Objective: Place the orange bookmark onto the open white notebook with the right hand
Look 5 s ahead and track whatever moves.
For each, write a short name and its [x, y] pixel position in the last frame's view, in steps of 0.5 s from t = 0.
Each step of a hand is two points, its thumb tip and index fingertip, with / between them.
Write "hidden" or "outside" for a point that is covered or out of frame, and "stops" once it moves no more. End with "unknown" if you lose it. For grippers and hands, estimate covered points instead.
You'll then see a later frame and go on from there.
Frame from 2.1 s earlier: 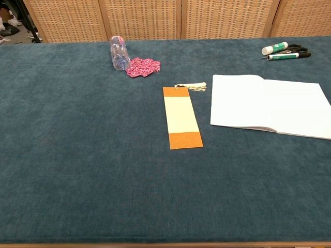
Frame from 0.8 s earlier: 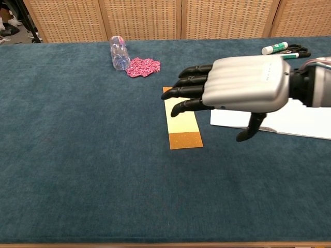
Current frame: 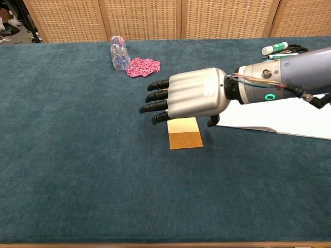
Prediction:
orange and cream bookmark: [181, 117] [181, 117] [181, 116] [179, 106] [182, 64] [237, 47] [274, 67] [284, 84] [288, 93] [283, 100] [282, 102]
right robot hand: [208, 126]/[153, 123] [207, 131]/[156, 130] [205, 134]/[158, 129] [196, 127]/[166, 122] [192, 85]/[165, 76] [242, 68]/[217, 58] [280, 86]/[256, 78] [292, 101]/[268, 95] [302, 112]/[274, 105] [303, 117]/[267, 104] [298, 95]/[265, 91]

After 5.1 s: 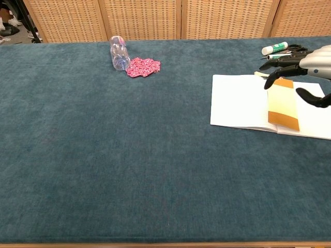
orange and cream bookmark: [282, 102] [282, 102] [282, 101] [284, 103] [290, 106] [293, 106] [293, 105] [288, 104] [287, 105] stops
right robot hand: [297, 90]/[265, 88] [306, 86]/[268, 87] [300, 102]/[266, 99] [307, 110]/[272, 107] [314, 113]/[278, 112] [317, 112]/[281, 113] [317, 109]/[281, 113] [311, 108]/[277, 113] [310, 109]/[276, 113] [311, 110]/[276, 115] [309, 106]/[274, 111]

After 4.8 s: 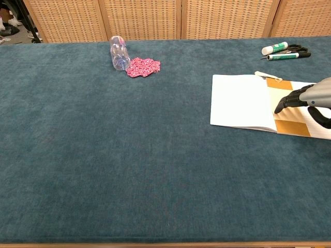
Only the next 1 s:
right robot hand: [309, 107]/[275, 113] [308, 103]/[273, 107] [306, 58]/[264, 61]

